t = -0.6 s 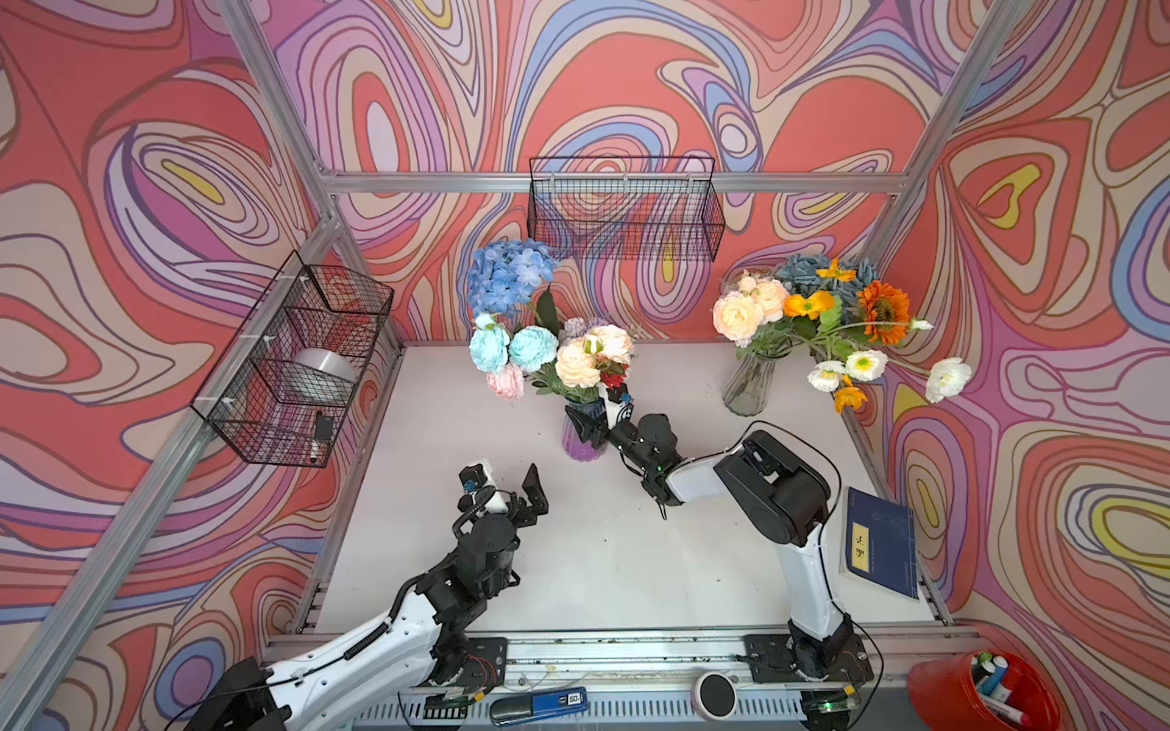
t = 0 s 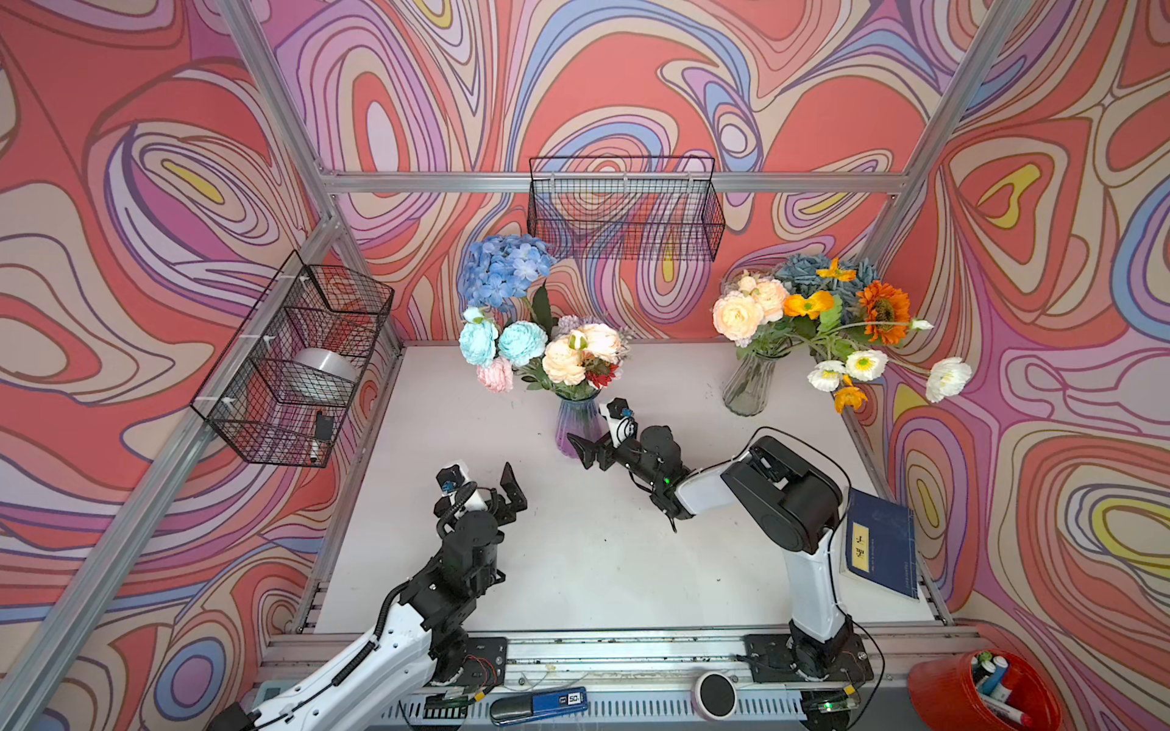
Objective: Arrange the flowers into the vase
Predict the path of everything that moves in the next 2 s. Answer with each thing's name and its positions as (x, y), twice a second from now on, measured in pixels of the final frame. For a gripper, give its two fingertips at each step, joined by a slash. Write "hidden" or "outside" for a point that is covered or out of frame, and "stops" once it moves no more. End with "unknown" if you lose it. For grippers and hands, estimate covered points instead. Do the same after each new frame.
robot's left gripper: (461, 480)/(508, 465) (437, 464)/(485, 446) (431, 458)/(478, 449) (439, 454)/(485, 450) (439, 444)/(485, 439)
robot's right gripper: (567, 435)/(598, 411) (631, 435)/(671, 418) (713, 432)/(756, 426) (734, 424)/(777, 425) (737, 421)/(779, 424)

